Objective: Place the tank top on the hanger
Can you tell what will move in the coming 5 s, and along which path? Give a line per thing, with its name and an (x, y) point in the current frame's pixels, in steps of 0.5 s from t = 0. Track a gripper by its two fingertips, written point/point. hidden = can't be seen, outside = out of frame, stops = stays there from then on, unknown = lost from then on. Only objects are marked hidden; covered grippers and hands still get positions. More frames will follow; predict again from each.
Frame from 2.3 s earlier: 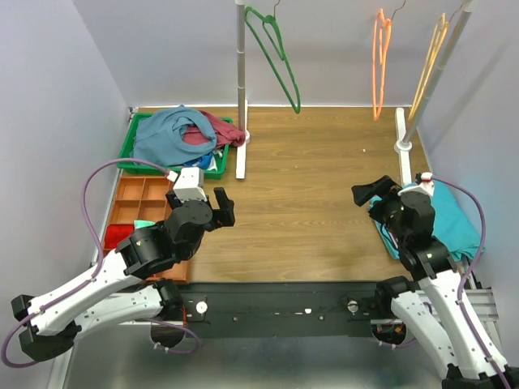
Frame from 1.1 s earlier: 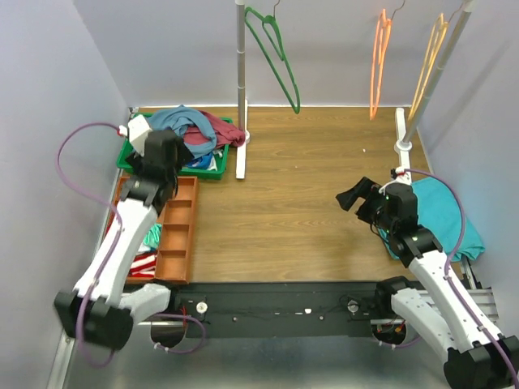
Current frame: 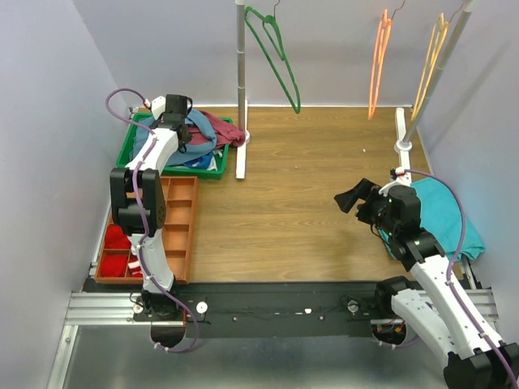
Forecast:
blue tank top: (171, 136) (171, 136) (171, 136) (171, 132) (167, 122) (199, 150) (242, 206) (254, 229) (253, 229) (257, 226) (252, 222)
robot's left gripper: (173, 145)/(179, 142) (170, 133)/(170, 133) (170, 133)/(183, 126) (175, 126)/(175, 126) (159, 105)/(159, 105) (186, 113)/(186, 113) (246, 216)/(255, 216) (268, 235)/(277, 238) (281, 251)/(292, 255) (281, 217)/(281, 217) (238, 195)/(238, 195)
robot's right gripper: (337, 196)/(358, 205) (337, 196)/(357, 205) (335, 196)/(355, 205) (335, 196)/(356, 205) (336, 196)/(356, 204) (335, 186)/(354, 195) (330, 194)/(347, 202) (326, 215)/(340, 224) (324, 217)/(338, 226) (322, 214)/(334, 222) (281, 219)/(294, 222)

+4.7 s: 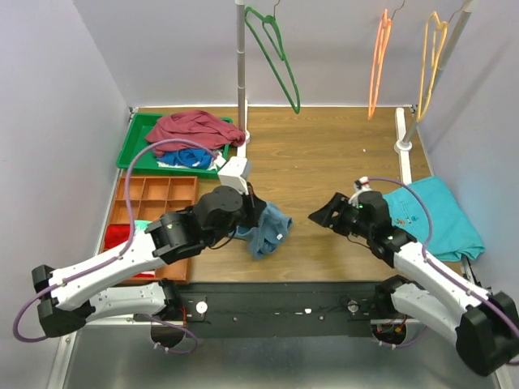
blue tank top: (259, 224) (247, 220) (245, 220) (244, 220) (244, 220) (245, 200) (255, 177) (280, 203) (277, 229) stops
robot's left gripper: (265, 203)/(265, 203) (226, 193)/(226, 193) (217, 193)/(217, 193) (216, 195)/(216, 195) (216, 195)/(216, 195) (220, 163)/(220, 163) (203, 94)/(203, 94) (239, 164)/(239, 164) (233, 206)/(251, 206) (227, 196)/(247, 198) (224, 198)/(244, 200)
robot's right gripper: (310, 215)/(323, 221) (283, 219)/(295, 221) (286, 223)/(295, 226) (286, 223)/(294, 226) (281, 228)/(288, 230) (292, 183)/(292, 183) (338, 106)/(338, 106) (326, 154)/(326, 154) (308, 190)/(326, 192) (300, 123)/(320, 124) (277, 91)/(299, 87)

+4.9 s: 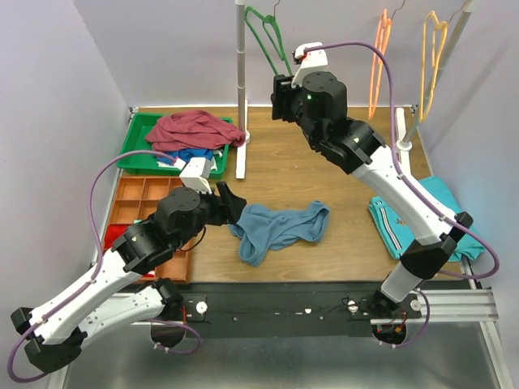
green hanger: (274, 55) (274, 55) (274, 55) (275, 51) (277, 45) (287, 49) (291, 94) (296, 155) (308, 190) (317, 194) (319, 205)
robot's left gripper: (225, 198)/(245, 200) (223, 200)/(243, 203) (223, 200)/(243, 203) (223, 201)/(243, 204) (224, 201)/(243, 203) (223, 200)/(243, 202) (230, 204)/(249, 206) (239, 226)/(252, 227) (250, 245)/(262, 247) (256, 236)/(256, 236) (248, 191)/(248, 191)
robot's right gripper: (273, 95)/(295, 91) (292, 78)/(313, 74) (279, 86)/(293, 83) (288, 82)/(288, 82) (293, 74)/(293, 74) (299, 78)/(299, 78) (313, 110)/(313, 110) (317, 196)/(317, 196) (335, 215)/(335, 215) (345, 222)/(345, 222) (347, 230)/(347, 230)

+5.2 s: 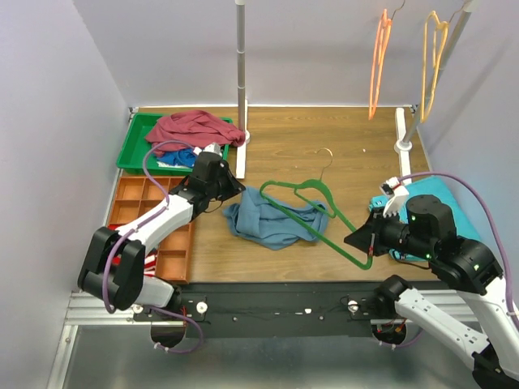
green hanger: (317, 213) (314, 226) (310, 229) (309, 225) (302, 226) (298, 221) (298, 221) (298, 222) (296, 220) (289, 218) (280, 217)
robot's left gripper: (244, 187)/(244, 187) (245, 184)/(245, 184) (245, 184)/(245, 184) (243, 183)/(243, 183) (241, 184)/(241, 184) (235, 200)/(250, 198) (231, 201)/(242, 201) (238, 198)/(248, 197) (242, 202)/(242, 202) (238, 194)/(238, 194) (253, 201)/(253, 201)
robot's right gripper: (346, 238)/(346, 238) (346, 250)/(346, 250) (342, 254)/(342, 254) (343, 250)/(343, 250) (330, 252)/(330, 252) (329, 246)/(329, 246) (329, 246)/(329, 246) (329, 246)/(329, 246) (328, 244)/(328, 244) (322, 245)/(322, 245) (314, 241)/(314, 241)

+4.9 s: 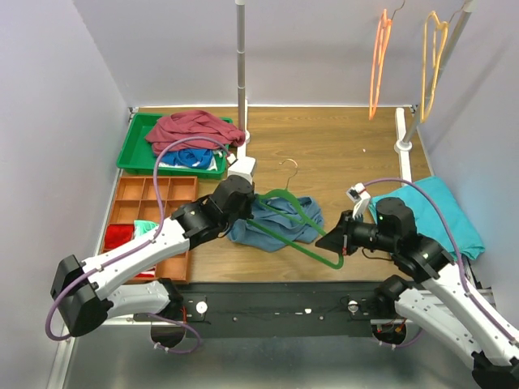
green hanger: (283, 218) (270, 212) (263, 205) stops
robot's left gripper: (251, 199)/(251, 199) (247, 200)/(247, 200) (235, 185)/(252, 187) (258, 178)/(278, 183) (266, 178)/(266, 178) (265, 175)/(265, 175) (257, 173)/(271, 176) (268, 171)/(280, 175) (272, 174)/(272, 174) (268, 175)/(268, 175) (267, 174)/(267, 174)
robot's right gripper: (317, 242)/(317, 242) (303, 235)/(303, 235) (297, 228)/(297, 228) (295, 230)/(295, 230) (294, 230)/(294, 230) (296, 225)/(296, 225) (297, 225)/(297, 225) (296, 225)/(296, 225) (296, 222)/(303, 220) (309, 196)/(318, 198) (305, 206)/(313, 208)

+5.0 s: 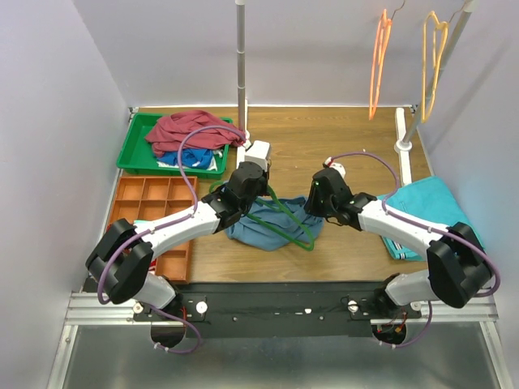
blue tank top: (272, 220) (272, 220) (272, 219) (272, 217) (272, 216) (272, 216) (272, 215) (272, 214) (272, 213) (272, 212) (272, 208)
green hanger: (262, 204) (262, 203) (263, 200) (264, 194) (264, 189) (264, 187) (264, 188) (264, 188) (264, 190) (264, 189) (264, 182)
robot's left gripper: (267, 174)/(267, 174) (266, 173)/(266, 173) (264, 169)/(264, 169) (260, 159)/(260, 159) (256, 158)/(256, 158) (253, 157)/(253, 157) (253, 158)/(253, 158) (252, 159)/(252, 159) (255, 162)/(255, 162) (258, 158)/(258, 158) (262, 147)/(262, 147)
robot's right gripper: (306, 207)/(314, 208) (302, 201)/(311, 203) (313, 204)/(313, 204) (323, 209)/(323, 209) (328, 213)/(328, 213) (330, 209)/(330, 209) (327, 198)/(327, 198) (313, 187)/(313, 187) (298, 179)/(299, 179) (288, 171)/(307, 172) (303, 180)/(319, 174)

